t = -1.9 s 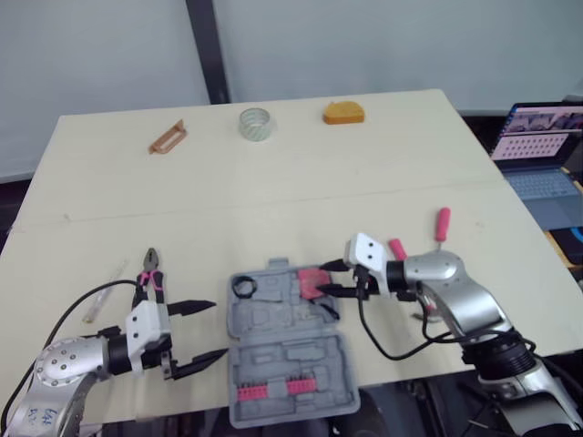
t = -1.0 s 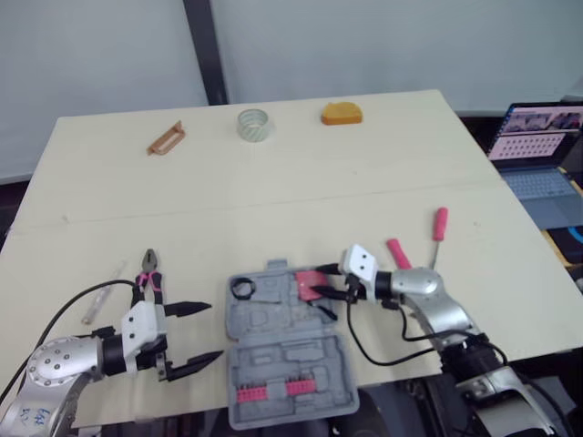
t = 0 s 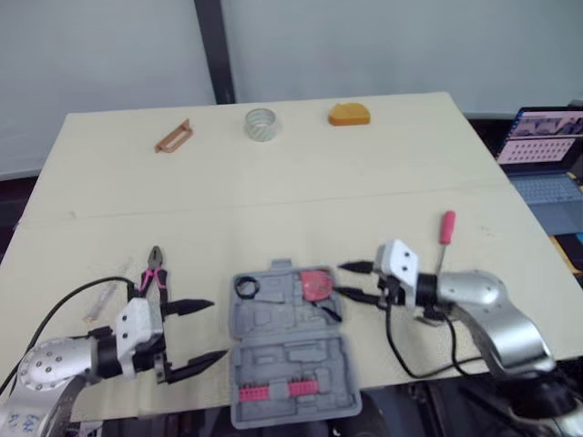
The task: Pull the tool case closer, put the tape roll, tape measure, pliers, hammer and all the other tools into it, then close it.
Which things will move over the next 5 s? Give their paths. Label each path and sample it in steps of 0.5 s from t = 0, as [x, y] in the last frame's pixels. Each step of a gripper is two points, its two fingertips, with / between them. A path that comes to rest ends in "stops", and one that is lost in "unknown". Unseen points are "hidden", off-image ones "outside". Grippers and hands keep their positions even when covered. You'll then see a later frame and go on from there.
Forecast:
pink and black pliers: [153, 281] [161, 279] [161, 279] [161, 279] [161, 279] [165, 277] [163, 278] [161, 279] [162, 277] [162, 275] [189, 278]
clear tester screwdriver: [110, 290] [119, 283] [119, 283] [119, 283] [119, 283] [123, 282] [121, 283] [119, 283] hidden hidden hidden
left gripper: [215, 303]/[228, 351] [198, 334]/[215, 380] [182, 347]/[201, 393] [186, 350]/[205, 395] [167, 324]/[196, 350] [134, 308]/[176, 313] [138, 297]/[181, 300] [142, 286]/[186, 286] [147, 282]/[181, 282] [152, 277]/[176, 277] [184, 276]/[198, 283]
right gripper: [337, 266]/[332, 289] [378, 321]/[366, 361] [399, 327]/[384, 366] [394, 330]/[381, 370] [379, 300]/[367, 347] [368, 285]/[360, 334] [371, 282]/[361, 330] [373, 279]/[362, 325] [375, 280]/[363, 326] [377, 281]/[364, 327] [372, 280]/[360, 327]

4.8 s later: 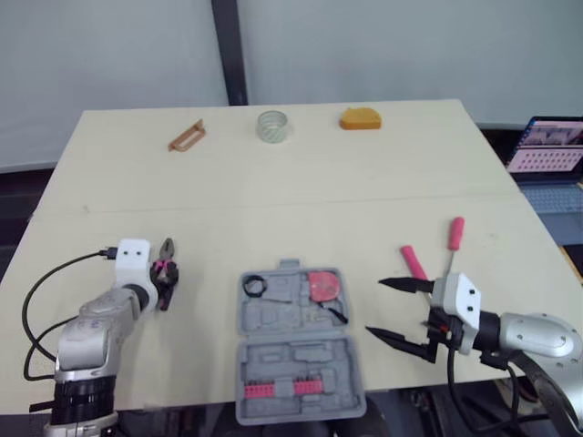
pink and black pliers: [162, 274] [230, 284] [287, 292] [296, 294] [298, 293] [298, 295] [297, 298] [298, 299] [303, 298] [302, 302] [298, 306]
left gripper: [155, 275]/[173, 275] [227, 277]/[235, 294] [287, 279]/[287, 310] [297, 283]/[297, 311] [298, 283]/[298, 311] [299, 284]/[299, 312] [299, 286]/[299, 314] [289, 274]/[294, 313] [253, 260]/[256, 307] [219, 275]/[222, 325] [191, 292]/[196, 345]
right gripper: [378, 281]/[365, 328] [362, 278]/[353, 325] [344, 276]/[337, 323] [322, 274]/[312, 320] [321, 277]/[312, 322] [319, 283]/[311, 319] [315, 290]/[310, 312] [315, 292]/[310, 311] [322, 292]/[319, 311] [321, 294]/[319, 312] [317, 297]/[314, 313]

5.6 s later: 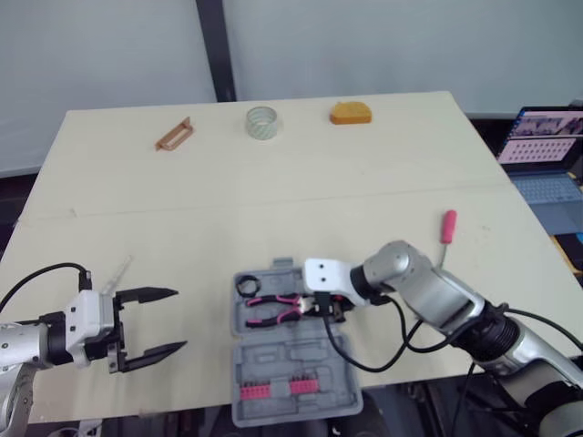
pink and black pliers: [287, 308] [282, 310] [278, 312] [279, 313] [277, 314] [277, 314] [276, 315] [275, 316] [275, 320] [278, 321] [282, 321]
clear tester screwdriver: [109, 289] [109, 289] [109, 289] [109, 289] [108, 290] [107, 291] [106, 292] [106, 295] [107, 301] [108, 299] [109, 296]
left gripper: [179, 292]/[188, 341] [178, 293]/[188, 342] [178, 293]/[188, 342] [180, 288]/[189, 337] [184, 289]/[192, 339] [183, 292]/[191, 341] [182, 292]/[191, 341] [184, 289]/[194, 338] [189, 288]/[199, 337] [196, 292]/[205, 340] [204, 298]/[212, 344]
right gripper: [305, 300]/[303, 314] [300, 301]/[298, 316] [294, 301]/[293, 318] [284, 289]/[286, 316] [280, 296]/[280, 307] [277, 300]/[277, 305] [276, 302]/[276, 306] [275, 303]/[275, 307] [275, 307]/[275, 310] [300, 300]/[300, 304] [332, 291]/[332, 295]

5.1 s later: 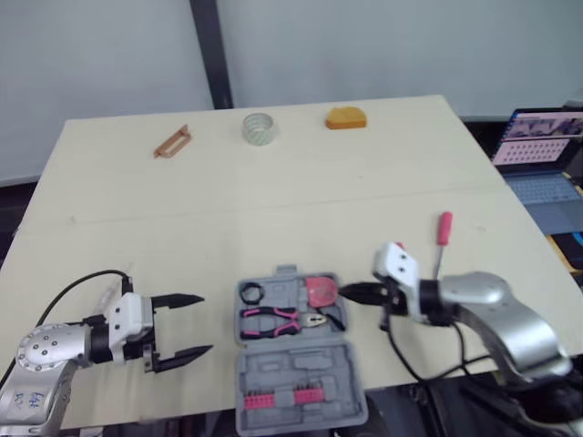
grey tool case: [297, 352] [297, 352] [299, 351] [301, 351] [302, 350] [304, 347] [306, 344] [308, 336] [308, 328] [307, 321] [307, 312]
pink and black pliers: [282, 321] [283, 321] [284, 321] [286, 320] [288, 320] [290, 317] [292, 314] [293, 308] [293, 300] [294, 294] [295, 286]
clear tester screwdriver: [109, 295] [110, 294] [110, 292] [114, 290] [116, 288] stops
pink tape measure: [322, 291] [322, 291] [323, 291] [325, 290] [327, 290] [329, 288] [330, 285] [330, 279] [328, 271] [331, 268] [331, 261]
left gripper: [205, 299]/[213, 345] [204, 321]/[211, 358] [216, 324]/[220, 336] [230, 343]/[230, 346] [238, 348]/[238, 351] [246, 342]/[246, 345] [254, 337]/[254, 340] [259, 330]/[259, 333] [260, 324]/[260, 327] [261, 315]/[261, 318] [261, 307]/[261, 309]
right gripper: [338, 290]/[338, 293] [386, 321]/[380, 348] [386, 327]/[386, 330] [360, 326]/[360, 329] [353, 334]/[353, 337] [352, 332]/[352, 334] [350, 329]/[350, 332] [350, 320]/[350, 322] [349, 311]/[349, 314] [349, 307]/[349, 310] [349, 299]/[349, 302]

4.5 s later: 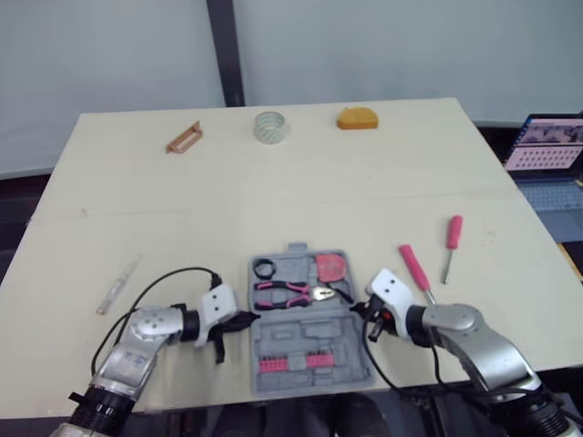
grey tool case: [307, 321] [307, 312] [306, 305] [306, 302] [301, 303] [295, 303] [293, 303] [293, 303] [292, 303] [296, 303] [299, 303]
pink and black pliers: [294, 294] [295, 286] [295, 281] [295, 279] [291, 279] [286, 280] [283, 280] [283, 280] [282, 280] [286, 280] [289, 280]
clear tester screwdriver: [119, 285] [118, 286] [118, 286] [117, 286] [114, 289] [109, 292] [109, 292] [110, 291] [108, 291] [113, 288] [117, 286]
pink tape measure: [331, 268] [331, 261] [332, 256] [332, 255] [329, 255] [324, 256] [320, 256] [320, 256] [319, 255] [323, 256] [325, 256]
left gripper: [261, 315]/[261, 318] [261, 307]/[261, 309] [262, 299]/[262, 302] [262, 296]/[262, 299] [258, 296]/[258, 299] [252, 296]/[252, 299] [247, 299]/[247, 302] [238, 300]/[238, 303] [217, 293]/[217, 296] [177, 335]/[191, 369] [155, 348]/[177, 391]
right gripper: [349, 307]/[349, 310] [349, 299]/[349, 302] [348, 293]/[348, 296] [347, 292]/[347, 295] [344, 293]/[344, 296] [339, 294]/[339, 297] [338, 293]/[338, 296] [350, 292]/[350, 295] [366, 296]/[366, 299] [392, 328]/[387, 363] [399, 328]/[392, 375]

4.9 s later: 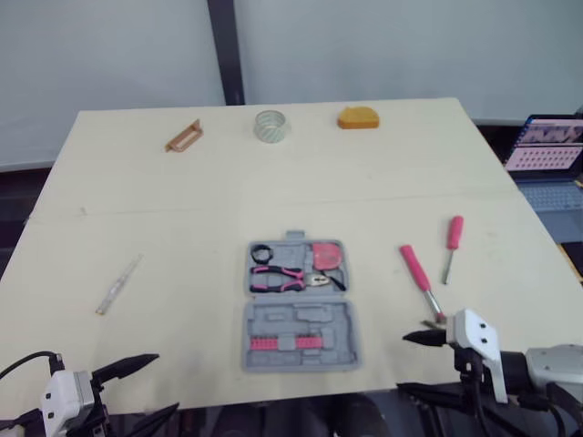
clear tester screwdriver: [118, 285] [114, 288] [115, 287] [111, 289] [113, 288] [115, 288] [118, 288] [187, 290] [232, 293] [262, 293] [276, 299]
left gripper: [159, 355]/[179, 403] [136, 320]/[169, 340] [84, 279]/[122, 292] [101, 282]/[134, 295] [107, 285]/[136, 299] [109, 284]/[139, 297] [124, 287]/[128, 290] [187, 288]/[190, 294] [232, 283]/[234, 292] [262, 287]/[264, 297] [276, 293]/[278, 303]
right gripper: [402, 338]/[396, 385] [386, 289]/[375, 336] [378, 287]/[369, 334] [380, 284]/[367, 330] [387, 284]/[372, 330] [387, 281]/[372, 326] [388, 285]/[373, 329] [382, 279]/[369, 323] [383, 286]/[372, 332] [387, 291]/[376, 337] [389, 292]/[378, 338]

